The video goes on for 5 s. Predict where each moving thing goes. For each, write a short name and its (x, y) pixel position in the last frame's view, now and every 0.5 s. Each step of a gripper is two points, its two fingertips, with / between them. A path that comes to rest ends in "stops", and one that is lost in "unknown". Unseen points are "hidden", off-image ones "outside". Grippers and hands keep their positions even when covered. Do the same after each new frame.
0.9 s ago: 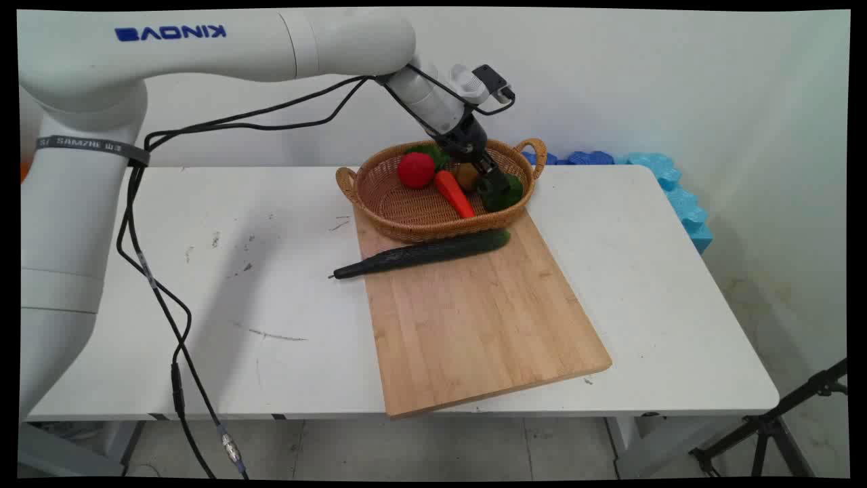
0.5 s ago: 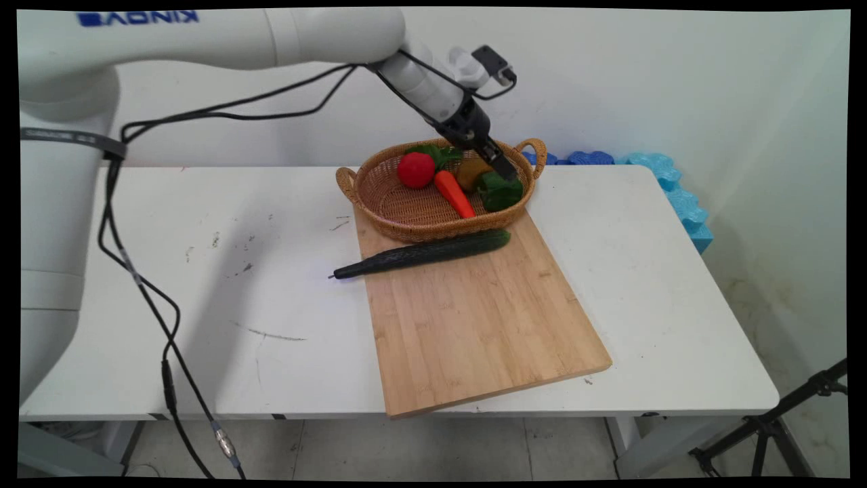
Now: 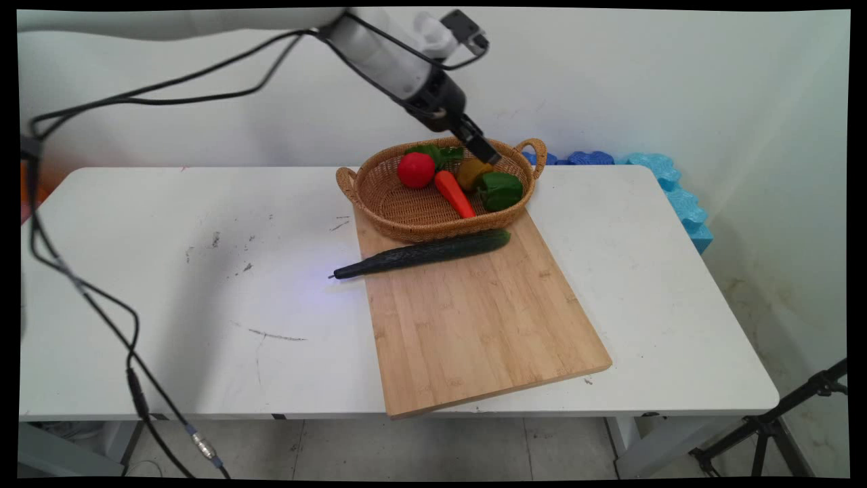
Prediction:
dark green cucumber: (425, 252) (425, 252) (425, 252) (425, 252) (425, 252) (425, 252) (429, 257) (435, 256) (426, 217) (402, 177) (395, 169)
black two-finger gripper: (489, 163)/(499, 157) (414, 193)/(427, 186) (356, 234)/(373, 230) (341, 266)/(358, 261) (351, 278)/(367, 270) (364, 283)/(380, 274) (373, 280)/(381, 269) (375, 276)/(381, 263) (363, 239)/(368, 224) (346, 198)/(351, 184) (346, 191)/(351, 176)

